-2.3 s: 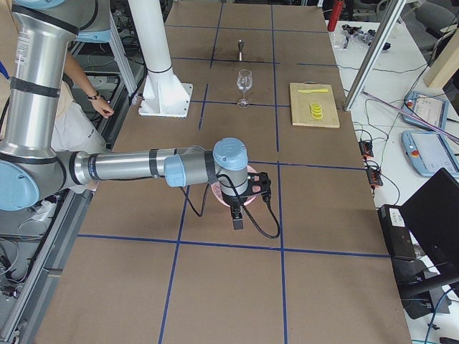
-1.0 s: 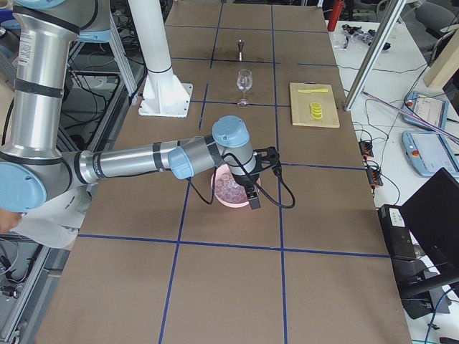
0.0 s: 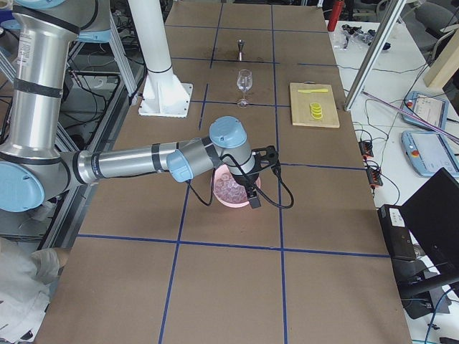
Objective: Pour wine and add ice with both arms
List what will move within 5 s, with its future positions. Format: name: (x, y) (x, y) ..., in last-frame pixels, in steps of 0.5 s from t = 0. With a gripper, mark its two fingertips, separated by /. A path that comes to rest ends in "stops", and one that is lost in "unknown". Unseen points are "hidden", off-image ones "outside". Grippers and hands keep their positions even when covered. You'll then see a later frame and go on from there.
robot's left gripper: outside (270, 7)/(264, 13) (263, 19)/(257, 26) (250, 32)/(245, 39) (244, 38)/(239, 45) (243, 44)/(238, 52) (242, 48)/(238, 56) stops

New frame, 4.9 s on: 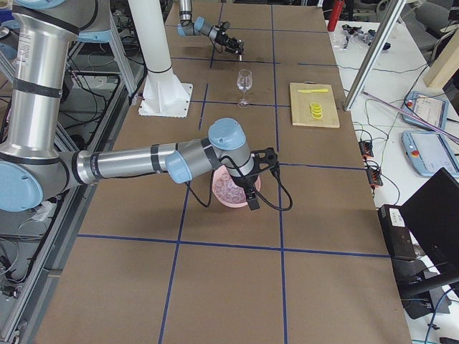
steel jigger: (241, 50) (240, 49) (243, 47) (245, 45) (250, 49) (252, 54) (252, 58) stops
robot's left gripper: (243, 51)/(241, 55) (243, 52)/(242, 54) (243, 49)/(242, 51) (248, 47)/(247, 49) (254, 52)/(252, 54) (256, 56)/(254, 58) (255, 62)/(254, 66) stops

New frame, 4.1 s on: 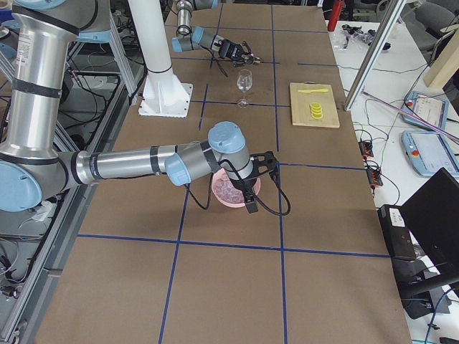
steel jigger: (251, 59) (250, 60) (250, 61) (249, 61) (249, 60) (249, 57) (250, 51) (252, 45) (252, 39) (250, 32) (249, 33)
robot's left gripper: (257, 61)/(255, 64) (257, 60)/(256, 63) (256, 61)/(254, 64) (254, 60)/(252, 64) (253, 60)/(252, 63) (252, 57)/(251, 61) (252, 50)/(251, 54) (253, 45)/(252, 49) (257, 40)/(256, 44) (253, 34)/(251, 38) (249, 33)/(247, 36)

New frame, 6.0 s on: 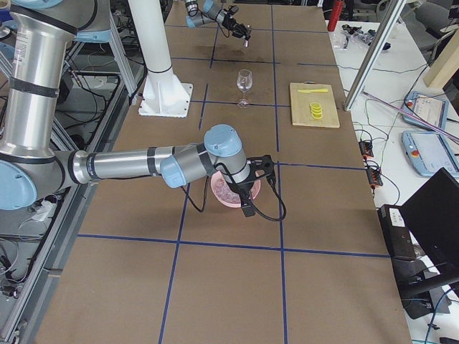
steel jigger: (247, 36) (245, 41) (242, 46) (239, 50) stops
robot's left gripper: (249, 39)/(248, 41) (245, 45)/(244, 47) (243, 51)/(242, 52) (242, 53)/(241, 54) (241, 53)/(240, 55) (242, 52)/(239, 56) (243, 48)/(239, 54) (245, 40)/(241, 47) (246, 33)/(241, 39) (249, 28)/(243, 36) (267, 22)/(260, 32)

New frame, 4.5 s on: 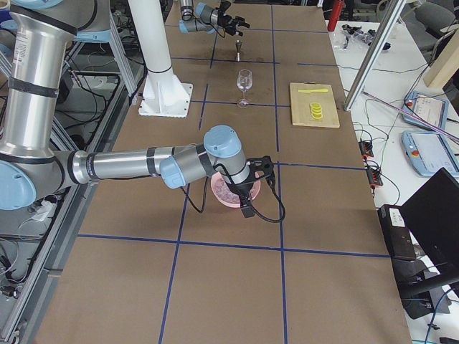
robot's left gripper: (249, 28)/(243, 36) (267, 22)/(260, 32) (285, 5)/(278, 16) outside outside outside stops
robot's right gripper: (248, 190)/(252, 214) (249, 190)/(252, 213) (249, 189)/(252, 213) (249, 189)/(252, 213) (249, 189)/(252, 213) (249, 179)/(253, 203) (251, 154)/(256, 175) (247, 155)/(250, 173) (238, 166)/(245, 181) (233, 174)/(243, 187) (230, 176)/(239, 187)

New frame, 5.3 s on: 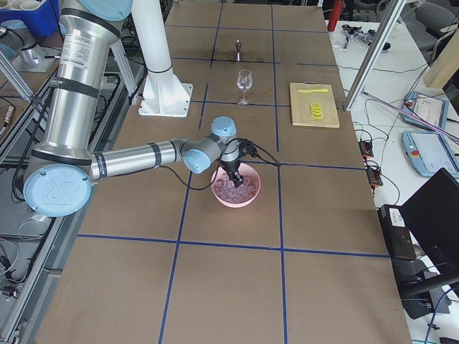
clear ice cube: (239, 186) (243, 172) (247, 158) (252, 144) (249, 116) (246, 89) (244, 69) (244, 71) (245, 73) (245, 77) (245, 81)
robot's right gripper: (232, 180)/(237, 187) (232, 183)/(237, 189) (235, 177)/(238, 180) (248, 140)/(250, 144) (252, 91)/(253, 95) (244, 72)/(244, 76) (243, 67)/(244, 70) (243, 68)/(243, 71) (244, 71)/(244, 74) (243, 68)/(245, 75) (246, 64)/(249, 74)

